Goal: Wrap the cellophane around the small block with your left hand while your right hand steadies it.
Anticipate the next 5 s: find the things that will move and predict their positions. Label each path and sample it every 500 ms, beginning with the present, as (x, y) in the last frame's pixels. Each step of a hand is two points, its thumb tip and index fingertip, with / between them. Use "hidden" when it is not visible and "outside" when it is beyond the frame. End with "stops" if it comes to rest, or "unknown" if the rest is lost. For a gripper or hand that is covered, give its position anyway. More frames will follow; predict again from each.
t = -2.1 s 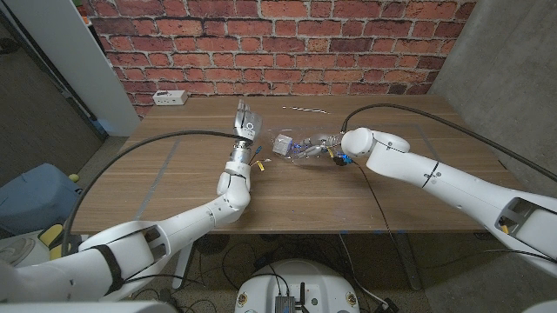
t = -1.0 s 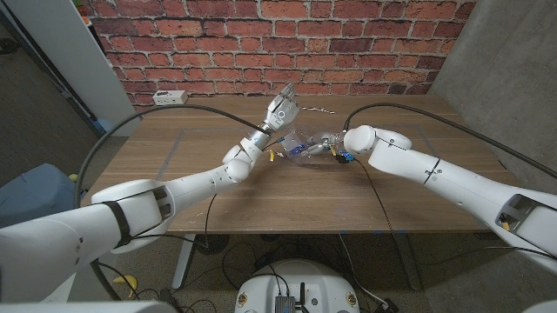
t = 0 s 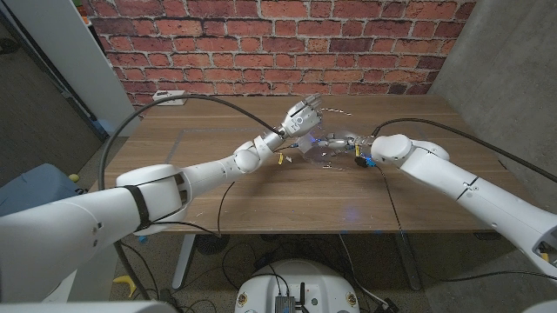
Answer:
small white block: (307, 143) (319, 144) (319, 145) (322, 145) (324, 146) stops
left robot hand: (321, 114)/(319, 95) (326, 116)/(326, 96) (331, 117)/(332, 97) (334, 122)/(333, 101) (337, 127)/(335, 110) (340, 129)/(340, 117) (343, 130)/(346, 120) (347, 128)/(350, 123) (352, 118)/(350, 111) (356, 103)/(349, 90) (360, 91)/(351, 77)
right robot hand: (319, 143)/(313, 141) (339, 142)/(331, 129) (359, 131)/(359, 114) (373, 121)/(377, 104) (376, 116)/(381, 99) (374, 115)/(379, 98) (371, 116)/(376, 100) (368, 119)/(372, 102) (368, 118)/(373, 102) (370, 116)/(375, 99) (373, 114)/(378, 97)

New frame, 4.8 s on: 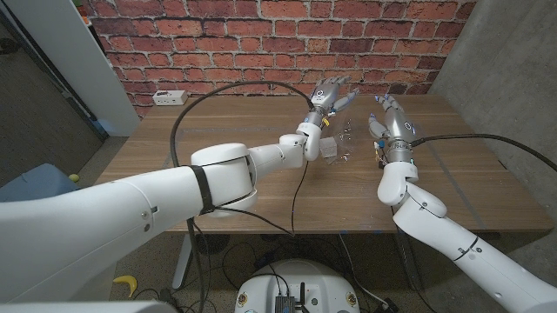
left robot hand: (358, 90)/(348, 76) (362, 93)/(354, 79) (352, 87)/(340, 66) (343, 90)/(329, 69) (334, 96)/(320, 76) (326, 102)/(311, 83) (329, 113)/(318, 97) (332, 124)/(325, 111) (333, 134)/(330, 122) (332, 140)/(334, 130) (332, 145)/(336, 135)

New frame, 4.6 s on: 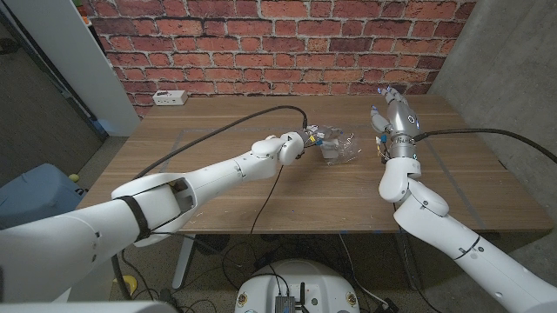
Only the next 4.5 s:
left robot hand: (332, 142)/(335, 131) (332, 146)/(337, 136) (333, 150)/(338, 140) (332, 150)/(337, 138) (332, 148)/(336, 133) (333, 142)/(336, 122) (333, 131)/(335, 108) (331, 116)/(323, 96) (320, 103)/(311, 88) (298, 96)/(295, 85)

